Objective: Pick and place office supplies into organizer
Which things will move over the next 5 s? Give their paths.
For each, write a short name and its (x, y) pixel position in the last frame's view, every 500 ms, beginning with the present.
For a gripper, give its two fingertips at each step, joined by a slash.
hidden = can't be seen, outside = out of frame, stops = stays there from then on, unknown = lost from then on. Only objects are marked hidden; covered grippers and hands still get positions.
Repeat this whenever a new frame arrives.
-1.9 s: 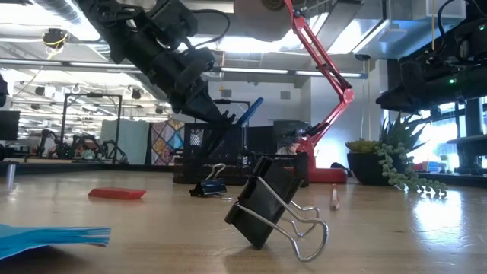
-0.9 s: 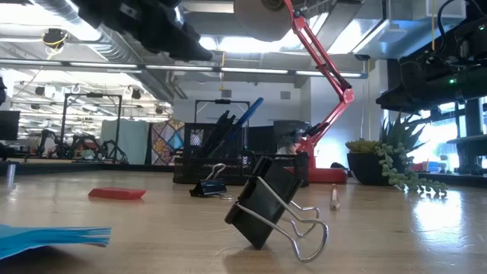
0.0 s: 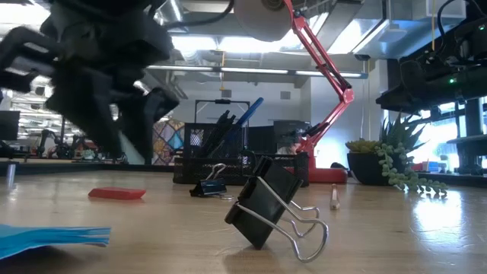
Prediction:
red eraser: (117, 193) (118, 193) (125, 193) (138, 189) (164, 168) (191, 146) (207, 134) (205, 143) (205, 153) hidden hidden
robot's left gripper: (147, 160)/(119, 158) (132, 194)/(104, 199) (132, 195)/(113, 200) (147, 188)/(132, 193) (164, 169)/(156, 171) (200, 123)/(198, 126) (206, 131)/(205, 133) (203, 136)/(202, 138) (203, 153)/(203, 155) stops

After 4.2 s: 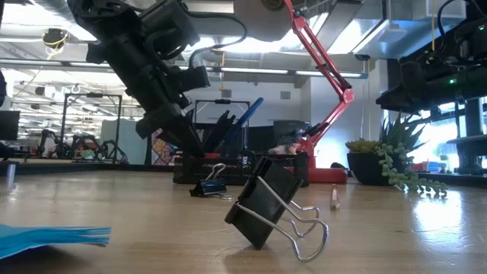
robot's left gripper: (203, 153)/(202, 156) (203, 153)/(202, 157) (203, 152)/(202, 156) (179, 125)/(174, 125) (51, 128)/(45, 115) outside outside outside outside outside outside

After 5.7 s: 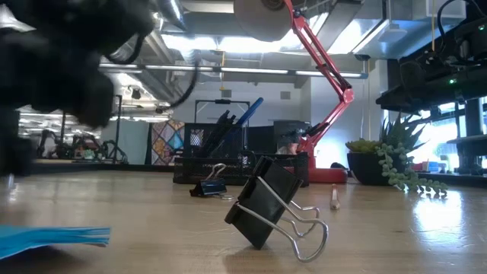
black binder clip: (15, 157) (153, 104) (171, 111) (188, 118) (192, 140) (192, 161) (191, 165) (190, 169) stops
robot's left gripper: outside (118, 70)/(118, 69) (196, 102)/(196, 102) (194, 109)/(194, 109) (194, 122)/(194, 122) (195, 150)/(195, 150) (194, 155)/(194, 156) (199, 149)/(198, 150) (217, 120)/(215, 121) (247, 60)/(239, 57) (254, 101)/(251, 105)

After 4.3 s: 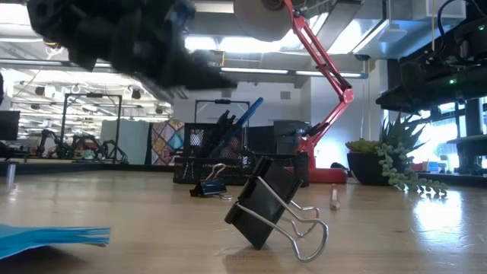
glossy dark binder clip: (210, 186) (210, 186) (210, 186) (210, 186) (206, 186) (203, 186) (203, 186) (202, 186) (212, 152) (222, 125) (211, 127)
robot's left gripper: (236, 84)/(230, 82) (254, 62)/(251, 61) (244, 128)/(241, 137) (224, 149)/(225, 161) (213, 169)/(214, 182) (211, 177)/(211, 188) (206, 183)/(206, 189) (207, 183)/(207, 184) (212, 155)/(212, 155) (235, 97)/(235, 98) (220, 124)/(220, 124)

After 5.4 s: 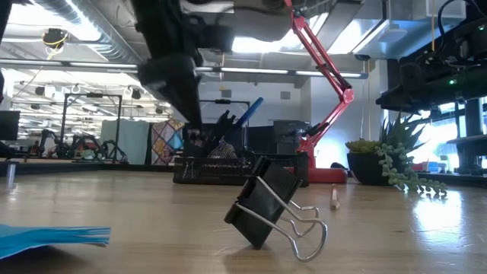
glossy dark binder clip: (194, 132) (202, 104) (203, 117) (198, 129) (197, 139) (199, 149) (203, 159) (204, 164) stops
robot's left gripper: (198, 125)/(198, 125) (199, 95)/(199, 95) (204, 117)/(204, 117) (202, 119)/(202, 119) (198, 127)/(198, 127) (203, 147)/(203, 147) (204, 153)/(204, 153) (204, 152)/(204, 152) (199, 130)/(199, 129) (182, 83)/(177, 77) (183, 85)/(177, 81)
robot's right gripper: (376, 102)/(381, 106) (376, 102)/(381, 106) (376, 102)/(381, 105) (376, 102)/(381, 105) (376, 102)/(381, 105) (376, 102)/(381, 106) (376, 102)/(381, 106) (376, 102)/(381, 106) (376, 102)/(381, 106) (376, 101)/(381, 105) (381, 48)/(378, 54)

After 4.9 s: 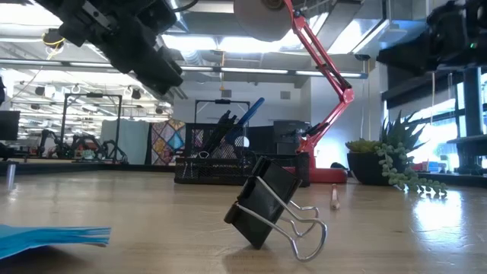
robot's left gripper: (179, 83)/(173, 77) (190, 92)/(187, 89) (191, 92)/(187, 90) (191, 92)/(187, 90) (191, 92)/(187, 89) (190, 93)/(186, 91) (190, 94)/(186, 91) (193, 96)/(190, 94) stops
robot's right gripper: (380, 52)/(377, 57) (368, 54)/(363, 59) (355, 55)/(349, 61) (394, 73)/(381, 82) outside outside outside/(473, 125) outside/(459, 141) outside/(482, 172) outside outside

